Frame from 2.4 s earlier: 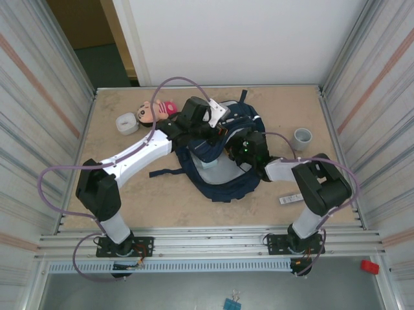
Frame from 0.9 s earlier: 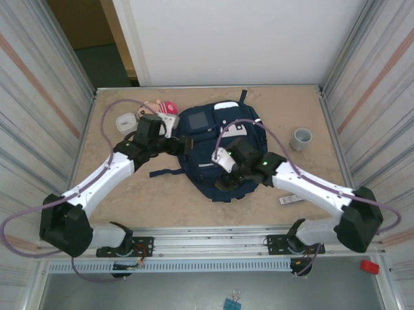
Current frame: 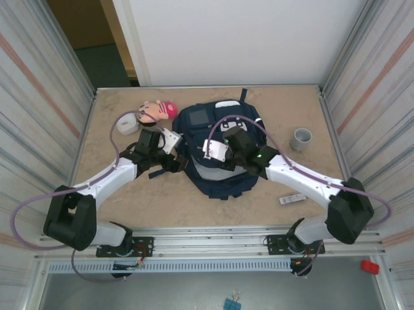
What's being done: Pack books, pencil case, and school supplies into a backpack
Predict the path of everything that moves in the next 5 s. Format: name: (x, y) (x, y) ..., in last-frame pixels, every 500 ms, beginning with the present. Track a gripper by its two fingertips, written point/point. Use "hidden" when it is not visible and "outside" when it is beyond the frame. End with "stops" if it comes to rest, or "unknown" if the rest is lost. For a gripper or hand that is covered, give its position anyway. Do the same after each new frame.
robot's left gripper: (170, 150)/(185, 160) (181, 140)/(187, 157) (189, 149)/(190, 155) (189, 154)/(190, 154) (193, 164)/(193, 164) (191, 167)/(191, 168) (192, 168)/(192, 168) (202, 183)/(202, 185) (195, 157)/(199, 179) (203, 153)/(201, 169) (211, 176)/(211, 178)
robot's right gripper: (218, 153)/(218, 152) (221, 152)/(221, 151) (222, 150)/(223, 150) (223, 148)/(223, 147) (220, 152)/(221, 149) (232, 158)/(243, 160) (230, 170)/(236, 181) (232, 167)/(235, 172) (241, 157)/(247, 165) (242, 161)/(249, 170) (246, 158)/(254, 164)

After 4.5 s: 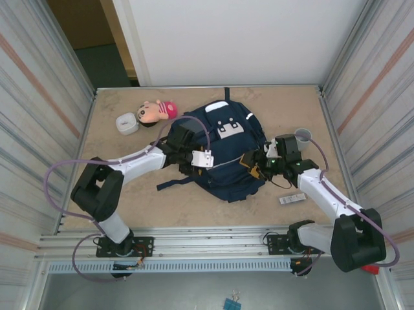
navy blue backpack: (220, 150) (216, 155) (212, 160) (212, 161) (210, 161) (205, 161) (204, 164) (202, 166) (198, 168) (193, 170) (192, 171)
robot's left gripper: (203, 153)/(201, 169) (211, 176)/(211, 178) (208, 179)/(208, 180) (208, 178)/(209, 179) (208, 177)/(209, 179) (206, 175)/(207, 176) (189, 172)/(194, 184) (220, 178)/(222, 191) (206, 187)/(206, 190) (197, 175)/(201, 192) (220, 182)/(221, 186)
robot's right gripper: (242, 161)/(249, 170) (246, 158)/(254, 164) (248, 163)/(257, 164) (228, 189)/(238, 189) (226, 181)/(231, 181) (244, 176)/(245, 176) (239, 184)/(239, 184) (233, 188)/(233, 188) (238, 182)/(238, 182) (230, 184)/(230, 183) (233, 182)/(233, 182)

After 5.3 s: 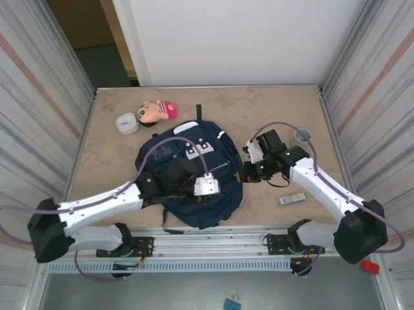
navy blue backpack: (191, 173) (186, 174) (187, 181) (187, 181) (194, 170) stops
robot's left gripper: (210, 189)/(210, 190) (201, 192)/(201, 194) (196, 189)/(196, 207) (162, 178)/(180, 182) (172, 159)/(192, 164) (193, 169)/(206, 191) (199, 184)/(201, 192) (190, 179)/(192, 181) (193, 180)/(194, 182) (192, 178)/(194, 180) (195, 176)/(196, 178)
robot's right gripper: (240, 178)/(241, 178) (233, 164)/(234, 164) (237, 141)/(247, 143) (229, 175)/(238, 179) (218, 187)/(224, 189) (230, 174)/(242, 176) (229, 176)/(239, 177) (220, 180)/(229, 178) (213, 180)/(221, 179) (217, 179)/(218, 179) (229, 161)/(230, 161)

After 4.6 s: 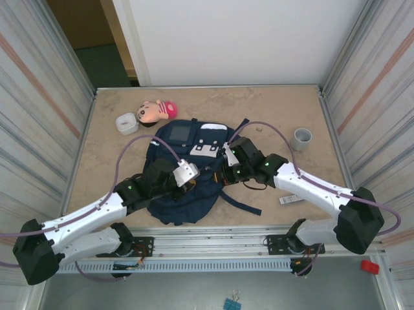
robot's left gripper: (192, 178)/(194, 180) (194, 176)/(195, 178) (188, 168)/(197, 186) (184, 173)/(191, 194) (192, 182)/(193, 183) (192, 184)/(192, 185) (192, 183)/(192, 184) (193, 181)/(193, 182) (198, 172)/(198, 173) (199, 171)/(200, 172) (201, 172)/(202, 174)
robot's right gripper: (219, 176)/(219, 176) (230, 159)/(231, 159) (239, 147)/(250, 148) (254, 160)/(268, 162) (241, 171)/(253, 167) (222, 180)/(225, 167) (218, 179)/(218, 174) (218, 177)/(218, 175) (215, 177)/(215, 177) (215, 163)/(222, 164) (211, 158)/(216, 164)

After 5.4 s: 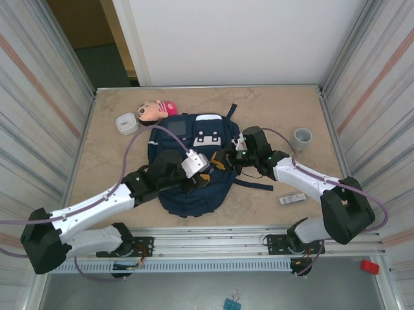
navy blue backpack: (193, 163) (193, 163) (193, 163) (198, 163) (204, 162) (206, 162) (209, 161) stops
small flat white labelled box: (292, 199) (292, 199) (292, 199) (292, 199) (292, 199) (292, 199) (292, 199) (292, 199) (292, 199) (292, 198) (291, 186)
robot's left gripper: (201, 166)/(208, 176) (194, 183)/(206, 187) (204, 173)/(214, 175) (197, 177)/(198, 178) (193, 178)/(193, 179) (171, 171)/(172, 171) (155, 161)/(173, 163) (163, 156)/(182, 158) (167, 156)/(186, 157) (176, 155)/(194, 159) (203, 162)/(216, 180)
robot's right gripper: (213, 159)/(214, 161) (212, 159)/(213, 160) (211, 159)/(212, 161) (226, 155)/(227, 156) (214, 152)/(216, 156) (225, 147)/(226, 148) (240, 140)/(250, 150) (289, 178)/(303, 195) (285, 189)/(298, 204) (287, 194)/(295, 204) (289, 184)/(296, 192)

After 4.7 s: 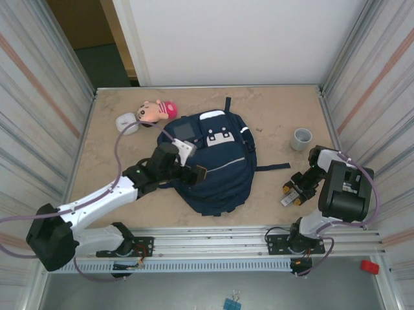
small flat white labelled box: (292, 198) (290, 178) (279, 170) (249, 167) (226, 165) (219, 155) (220, 155) (221, 154) (222, 153) (222, 153) hidden
robot's left gripper: (187, 160)/(204, 170) (209, 166)/(220, 185) (203, 156)/(208, 162) (207, 152)/(208, 153) (210, 151)/(211, 152) (210, 149)/(211, 150) (212, 151)/(213, 152) (198, 155)/(209, 165) (183, 172)/(196, 181) (198, 178)/(199, 179) (200, 180)/(201, 181)
robot's right gripper: (288, 195)/(295, 203) (289, 170)/(296, 178) (280, 162)/(286, 170) (244, 163)/(249, 172) (225, 156)/(230, 168) (231, 149)/(234, 159) (226, 132)/(229, 146) (230, 140)/(231, 141) (229, 138)/(229, 139) (228, 137)/(230, 140) (222, 158)/(225, 164)

